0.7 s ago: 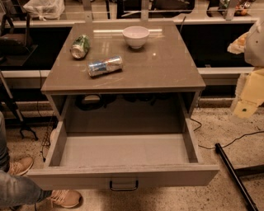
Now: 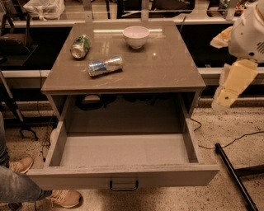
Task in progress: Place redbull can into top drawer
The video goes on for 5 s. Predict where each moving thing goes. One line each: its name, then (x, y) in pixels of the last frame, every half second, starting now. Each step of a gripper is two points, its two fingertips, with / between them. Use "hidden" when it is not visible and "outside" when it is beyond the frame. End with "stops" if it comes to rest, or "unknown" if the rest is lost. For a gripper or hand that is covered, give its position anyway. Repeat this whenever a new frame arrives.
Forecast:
robot gripper: (218, 108)/(212, 44) (182, 93)/(177, 41) (149, 86)/(145, 42) (128, 80)/(129, 41) (119, 77)/(121, 42) (117, 76)/(119, 45) (115, 77)/(117, 48) (114, 76)/(115, 51) (112, 73)/(113, 56) (113, 71)/(115, 60) (120, 71)/(122, 60)

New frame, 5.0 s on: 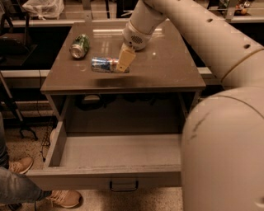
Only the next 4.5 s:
blue and silver Red Bull can: (110, 65) (120, 76) (130, 87) (130, 94) (131, 108) (131, 117) (129, 121) (128, 124) (128, 129) (126, 132)
robot gripper: (120, 71)/(122, 60) (130, 83)/(132, 72) (139, 94)/(142, 84) (139, 101)/(142, 91) (139, 115)/(142, 106) (138, 126)/(141, 116) (135, 129)/(138, 120) (132, 132)/(136, 122) (131, 133)/(134, 123) (129, 136)/(133, 121)

